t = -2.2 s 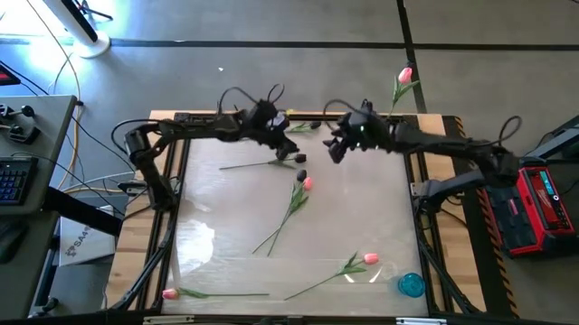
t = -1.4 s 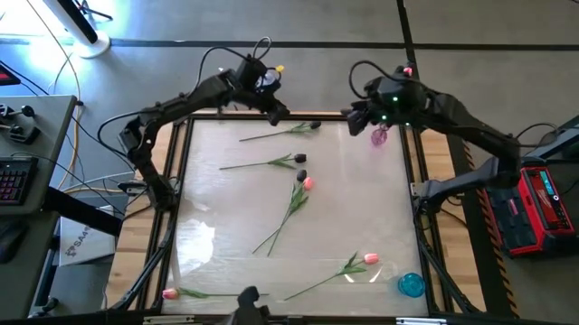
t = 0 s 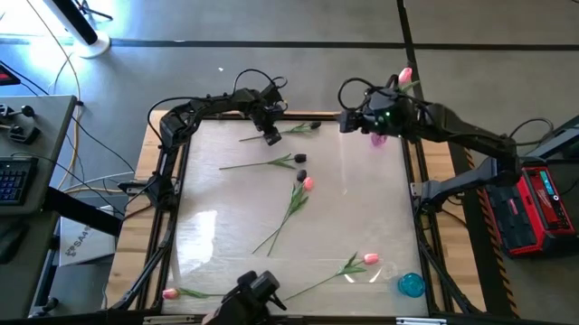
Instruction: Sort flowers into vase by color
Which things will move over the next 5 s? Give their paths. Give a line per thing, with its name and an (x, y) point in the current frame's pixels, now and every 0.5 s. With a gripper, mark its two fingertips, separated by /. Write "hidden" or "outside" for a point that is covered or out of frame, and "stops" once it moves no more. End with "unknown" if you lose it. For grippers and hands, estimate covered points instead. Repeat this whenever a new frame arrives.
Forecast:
black tulip: (286, 132) (286, 132) (286, 131) (299, 119) (314, 109) (321, 109) (328, 116) (341, 125) (353, 134) (375, 122) (389, 101)
robot's left gripper: (271, 134)/(274, 139) (271, 132)/(272, 134) (275, 136)/(275, 136) (285, 127)/(285, 127) (301, 116)/(301, 116) (310, 126)/(310, 126) (311, 126)/(312, 127) (305, 126)/(305, 128) (302, 119)/(302, 120) (299, 117)/(299, 119) (294, 110)/(295, 111)
robot's right gripper: (336, 116)/(345, 116) (334, 111)/(343, 111) (348, 116)/(360, 115) (337, 135)/(347, 135) (319, 115)/(327, 115) (318, 110)/(324, 108) (322, 112)/(323, 112) (334, 122)/(334, 122) (348, 136)/(348, 136) (371, 120)/(371, 120) (388, 92)/(388, 92)

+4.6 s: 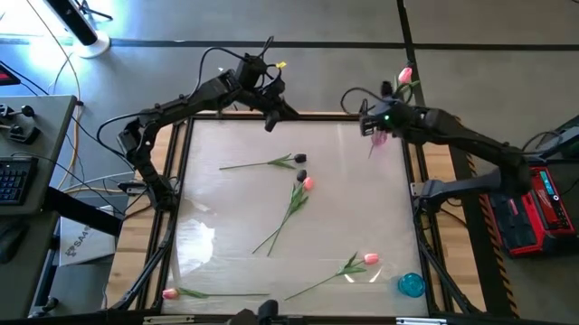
black tulip: (380, 117) (391, 97) (389, 97) (389, 99) (388, 102) (387, 104) (384, 104) stops
robot's left gripper: (298, 116)/(298, 117) (294, 109)/(294, 111) (293, 107)/(294, 109) (293, 107)/(294, 109) (293, 107)/(294, 108) (293, 115)/(294, 117) (292, 126)/(293, 128) (285, 141)/(285, 143) (291, 163)/(292, 165) (300, 188)/(301, 190) (318, 191)/(320, 193)
robot's right gripper: (377, 114)/(377, 114) (391, 91)/(391, 91) (388, 87)/(388, 87) (385, 90)/(385, 90) (392, 88)/(392, 88) (385, 100)/(388, 99) (383, 101)/(396, 101) (401, 108)/(410, 109) (377, 137)/(387, 137) (353, 153)/(362, 146) (344, 121)/(353, 111)

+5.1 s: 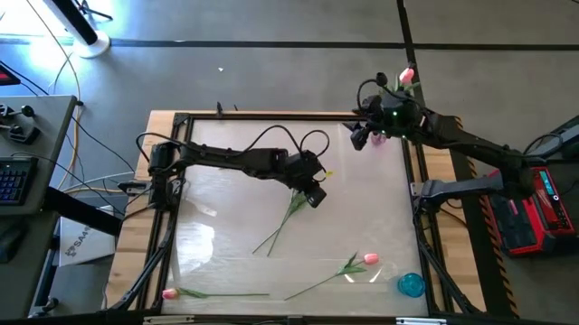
pink tulip: (338, 274) (338, 274) (338, 274) (338, 274) (338, 274) (338, 274) (338, 273) (337, 271) (336, 270) (341, 247) (346, 216)
robot's left gripper: (320, 190)/(321, 192) (324, 185)/(325, 187) (307, 197)/(308, 199) (303, 222)/(303, 225) (332, 245)/(332, 248) (340, 277)/(339, 280) (333, 271)/(333, 279) (329, 272)/(329, 276) (327, 272)/(327, 272) (337, 248)/(337, 248) (338, 213)/(338, 213)
robot's right gripper: (344, 122)/(352, 112) (347, 145)/(355, 137) (346, 171)/(355, 167) (344, 201)/(354, 198) (352, 223)/(362, 219) (370, 223)/(382, 220) (372, 226)/(384, 222) (372, 225)/(385, 221) (372, 225)/(384, 222) (370, 222)/(382, 219) (370, 191)/(378, 185)

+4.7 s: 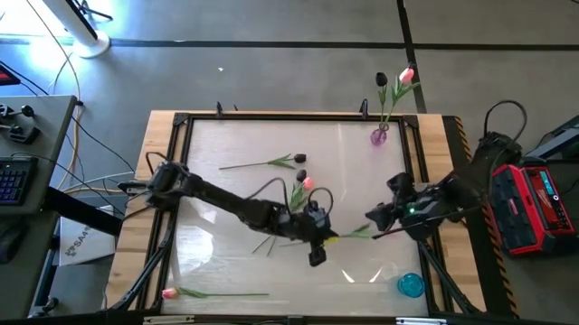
pink tulip: (344, 236) (347, 204) (351, 172) (355, 140) (367, 136) (383, 131) (400, 122) (404, 105) (401, 101) (399, 99) (398, 97)
robot's left gripper: (338, 235)/(338, 235) (336, 192)/(336, 192) (334, 148)/(334, 148) (339, 148)/(339, 148) (339, 150)/(339, 150) (329, 150)/(330, 152) (324, 129)/(325, 131) (320, 118)/(321, 120) stops
robot's right gripper: (367, 214)/(377, 210) (374, 175)/(381, 170) (365, 163)/(373, 160) (348, 147)/(358, 144) (343, 141)/(343, 141) (377, 134)/(378, 134) (405, 118)/(405, 118) (402, 101)/(402, 101) (396, 99)/(396, 99) (399, 101)/(399, 101) (398, 93)/(398, 93)

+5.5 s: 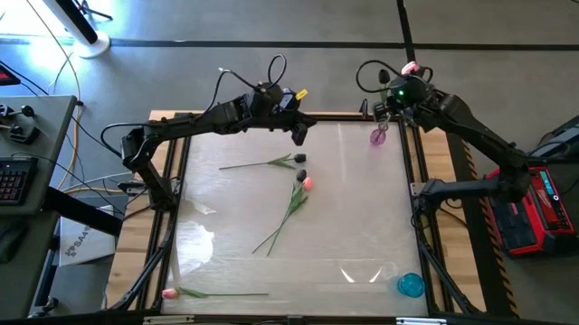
black tulip: (270, 162) (270, 162) (270, 162) (269, 162) (268, 162) (271, 161) (285, 151) (300, 141) (311, 144) (317, 159) (338, 166)
robot's left gripper: (314, 119)/(316, 121) (313, 121)/(315, 122) (314, 124)/(316, 126) (297, 141)/(298, 143) (276, 158)/(278, 160) (268, 163)/(271, 168) (270, 166)/(270, 167) (292, 141)/(292, 141) (311, 150)/(311, 150) (311, 163)/(311, 163) (304, 169)/(304, 169)
robot's right gripper: (390, 98)/(393, 97) (389, 100)/(402, 96) (387, 102)/(402, 98) (395, 91)/(409, 85) (376, 127)/(387, 119) (368, 134)/(377, 125) (363, 137)/(373, 132) (348, 147)/(356, 143) (316, 149)/(323, 142) (307, 156)/(309, 154) (332, 161)/(332, 161)

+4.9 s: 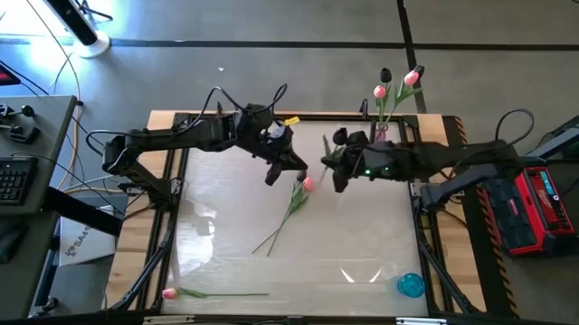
black tulip: (328, 162) (375, 179) (410, 218) (425, 240) (437, 259) (437, 265) (432, 264) (424, 271) (418, 271) (412, 272) (413, 272)
robot's left gripper: (307, 168)/(307, 168) (303, 163)/(303, 163) (302, 157)/(302, 157) (299, 141)/(299, 141) (300, 126)/(300, 126) (300, 124)/(300, 124) (299, 140)/(299, 140) (294, 153)/(294, 153) (292, 161)/(292, 161) (285, 176)/(287, 180) (242, 227)/(245, 231)
robot's right gripper: (323, 159)/(323, 159) (369, 176)/(369, 176) (402, 218)/(402, 218) (427, 241)/(427, 241) (434, 259)/(434, 259) (431, 268)/(431, 268) (428, 265)/(428, 262) (426, 278)/(425, 265) (431, 284)/(428, 273) (417, 216)/(415, 202) (414, 171)/(414, 158)

